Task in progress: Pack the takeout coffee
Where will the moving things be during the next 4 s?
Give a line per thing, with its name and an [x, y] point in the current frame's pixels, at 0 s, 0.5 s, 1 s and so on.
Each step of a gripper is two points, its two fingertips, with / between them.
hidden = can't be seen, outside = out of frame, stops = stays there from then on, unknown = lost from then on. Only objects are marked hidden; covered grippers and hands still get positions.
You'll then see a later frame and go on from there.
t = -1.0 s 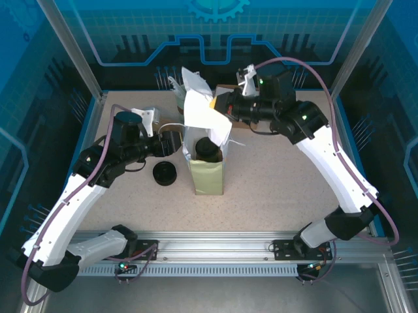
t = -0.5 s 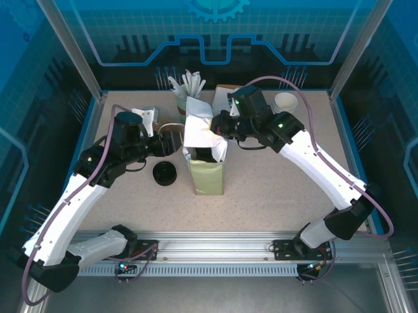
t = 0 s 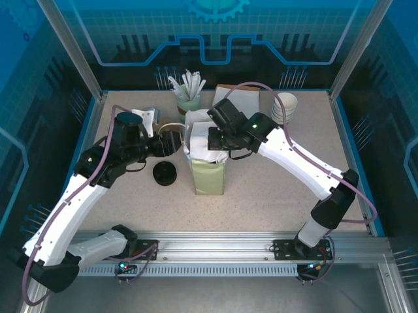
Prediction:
robot's left gripper: [164, 138]/[179, 137] [164, 141]/[179, 140] [162, 141]/[177, 140] [158, 135]/[174, 134] [121, 127]/[144, 118] [115, 146]/[139, 139] [118, 152]/[140, 145] [125, 149]/[147, 145] [129, 148]/[151, 144]
robot's right gripper: [215, 142]/[215, 142] [213, 146]/[213, 146] [206, 136]/[217, 135] [214, 123]/[227, 121] [268, 121]/[297, 120] [286, 145]/[310, 148] [272, 148]/[295, 146] [269, 147]/[291, 143] [269, 146]/[290, 143]

